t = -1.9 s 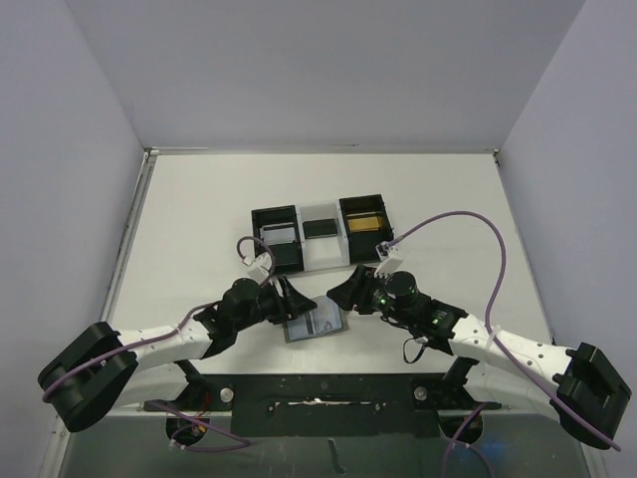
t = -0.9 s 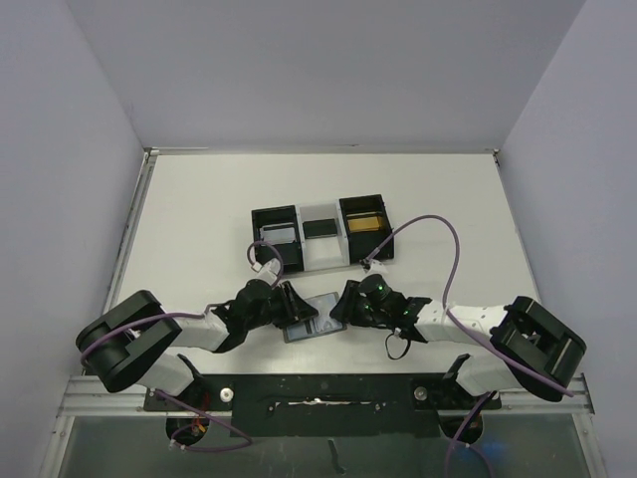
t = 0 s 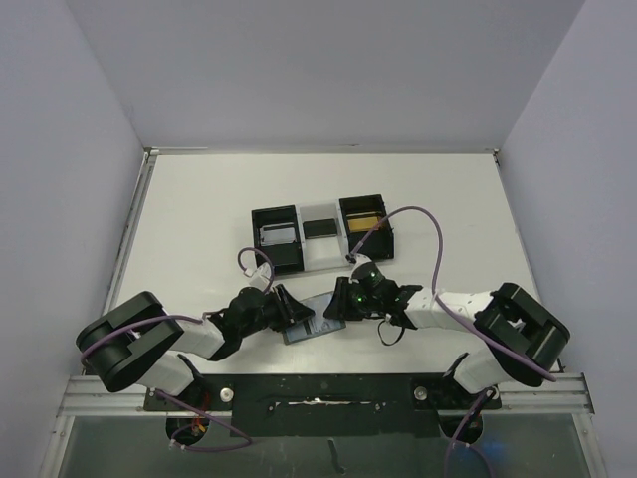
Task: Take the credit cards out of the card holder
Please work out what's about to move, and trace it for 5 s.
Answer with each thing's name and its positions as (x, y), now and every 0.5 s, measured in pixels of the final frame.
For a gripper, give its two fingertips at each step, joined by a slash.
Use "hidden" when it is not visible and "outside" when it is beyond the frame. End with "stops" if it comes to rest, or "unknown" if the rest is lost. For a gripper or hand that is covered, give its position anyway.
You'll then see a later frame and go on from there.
silver printed credit card: (317, 316) (317, 316) (317, 316) (317, 316) (314, 317) (311, 318) (311, 321) (311, 324) stops
robot's left gripper: (309, 314)/(313, 312) (305, 315)/(310, 313) (304, 315)/(309, 313) (310, 315)/(316, 312) (310, 314)/(314, 310) (308, 316)/(310, 315) (310, 318)/(310, 318) (308, 323)/(308, 323) (307, 324)/(307, 324) (302, 322)/(302, 322) (298, 321)/(302, 320)
robot's right gripper: (324, 315)/(329, 315) (325, 308)/(333, 308) (308, 308)/(317, 308) (326, 312)/(332, 312) (325, 311)/(329, 312) (324, 316)/(325, 316) (325, 321)/(327, 321) (326, 324)/(328, 324) (316, 323)/(318, 323) stops

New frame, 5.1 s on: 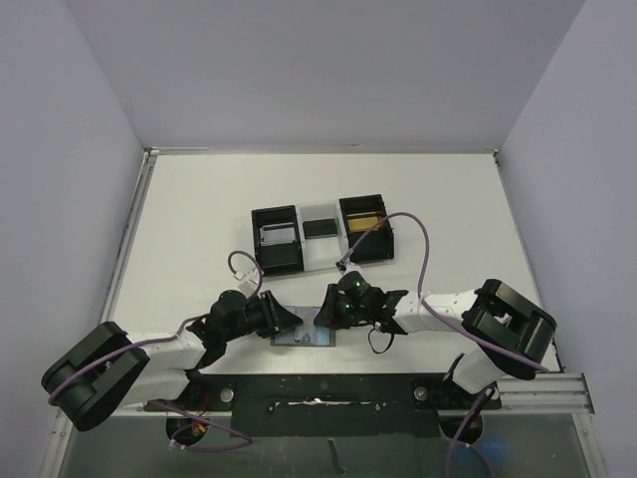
silver printed credit card: (307, 325) (306, 324) (301, 321) (301, 320) (296, 314) (274, 305) (273, 308) (288, 295) (295, 282) (303, 281) (303, 283)
robot's left gripper: (299, 322)/(302, 320) (303, 323)/(303, 323) (298, 319)/(298, 319) (298, 323)/(301, 323) (297, 315)/(297, 315) (273, 307)/(273, 307) (272, 311)/(272, 311) (289, 296)/(289, 296) (291, 286)/(291, 286) (300, 285)/(300, 285) (300, 289)/(300, 289)
robot's right gripper: (314, 323)/(316, 323) (316, 321)/(318, 321) (316, 316)/(319, 316) (312, 320)/(315, 320) (319, 316)/(323, 316) (300, 308)/(304, 307) (311, 308)/(329, 306) (331, 298)/(354, 292) (326, 291)/(343, 284) (317, 276)/(325, 271) (311, 285)/(312, 284)

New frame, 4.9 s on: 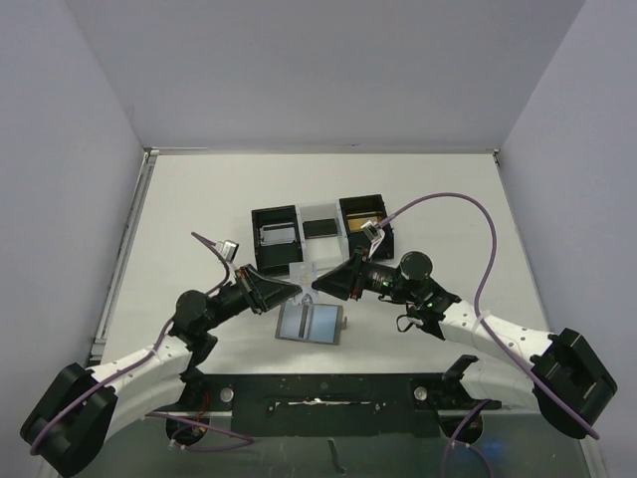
silver printed credit card: (304, 283) (302, 285) (300, 286) (308, 281) (316, 280) (300, 256) hidden hidden hidden hidden hidden
robot's left gripper: (301, 287)/(301, 287) (299, 289)/(299, 289) (298, 290)/(298, 290) (292, 282)/(298, 285) (234, 258)/(257, 255) (206, 261)/(232, 255) (184, 259)/(206, 248) (190, 255)/(212, 247) stops
robot's right gripper: (311, 284)/(313, 282) (307, 289)/(308, 288) (303, 288)/(303, 288) (309, 285)/(309, 285) (319, 283)/(319, 283) (302, 260)/(302, 260) (281, 247)/(281, 247) (278, 232)/(278, 232) (277, 223)/(277, 223) (279, 229)/(281, 223) (277, 239)/(281, 225)

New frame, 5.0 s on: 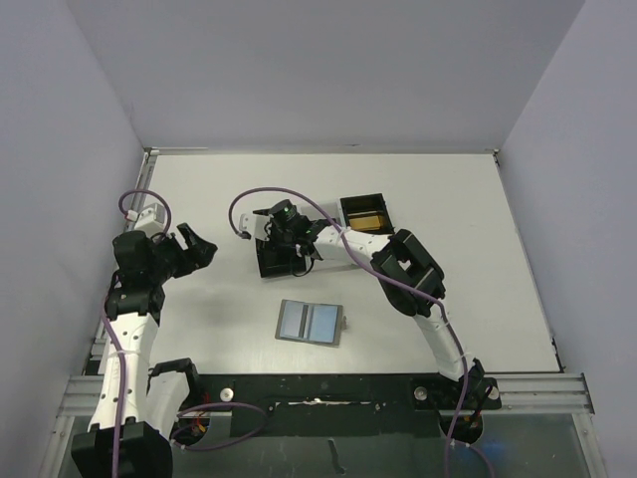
robot's left gripper: (194, 253)/(215, 246) (195, 254)/(215, 246) (195, 255)/(215, 247) (229, 260)/(248, 256) (273, 292)/(284, 290) (287, 309)/(293, 308) (280, 316)/(287, 315) (281, 304)/(289, 303) (283, 311)/(291, 309) (276, 305)/(285, 303) (288, 317)/(294, 316)
robot's right gripper: (277, 239)/(281, 225) (274, 227)/(281, 211) (298, 238)/(321, 226) (299, 293)/(316, 291) (302, 312)/(309, 313) (305, 317)/(310, 319) (305, 316)/(308, 318) (303, 316)/(307, 318) (318, 288)/(326, 290) (310, 295)/(318, 296) (303, 312)/(308, 313)

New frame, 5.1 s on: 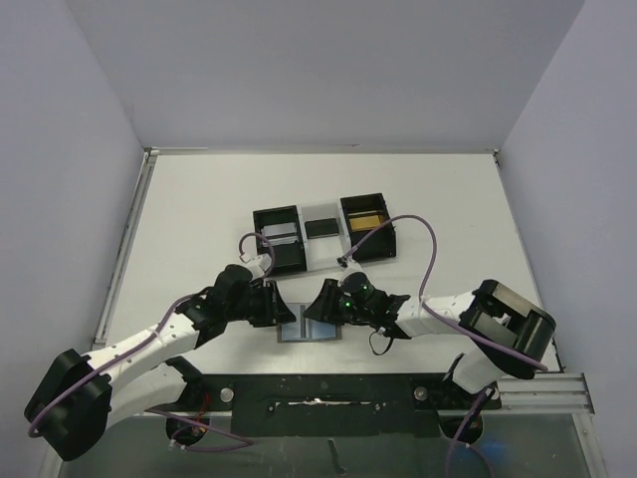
silver credit card with black stripe: (297, 322) (298, 322) (298, 321) (299, 321) (302, 319) (304, 319) (305, 318) (307, 318) (307, 318) (311, 318) (313, 318)
robot's left gripper: (290, 318)/(295, 318) (290, 326)/(292, 326) (291, 326)/(293, 326) (290, 326)/(292, 326) (288, 324)/(289, 324) (291, 310)/(297, 309) (298, 320)/(301, 319) (297, 319)/(300, 319) (297, 320)/(299, 319) (292, 320)/(296, 320) (303, 319)/(308, 319)
robot's right gripper: (303, 314)/(309, 316) (303, 318)/(308, 320) (304, 319)/(307, 320) (307, 318)/(307, 318) (311, 314)/(311, 314) (313, 314)/(313, 314) (313, 315)/(313, 315) (315, 315)/(316, 315) (313, 318)/(313, 318) (320, 317)/(320, 317) (321, 318)/(321, 318)

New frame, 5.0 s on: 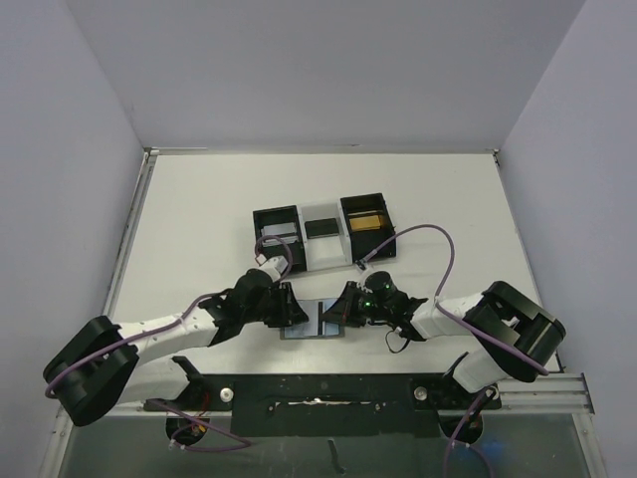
silver credit card with black stripe: (313, 318) (313, 318) (314, 316) (322, 310) (321, 305) (322, 292) (316, 262) hidden hidden hidden hidden
robot's left gripper: (302, 318)/(308, 318) (306, 323)/(308, 323) (305, 323)/(308, 323) (300, 319)/(305, 318) (277, 303)/(296, 302) (227, 263)/(255, 258) (197, 262)/(227, 252) (191, 261)/(221, 250) (180, 260)/(209, 247) stops
robot's right gripper: (321, 318)/(321, 318) (320, 316)/(322, 318) (316, 315)/(317, 315) (324, 309)/(324, 309) (326, 303)/(326, 303) (327, 293)/(327, 293) (324, 274)/(324, 274) (298, 239)/(298, 239) (281, 232)/(281, 232) (278, 226)/(278, 226) (280, 228)/(280, 226)

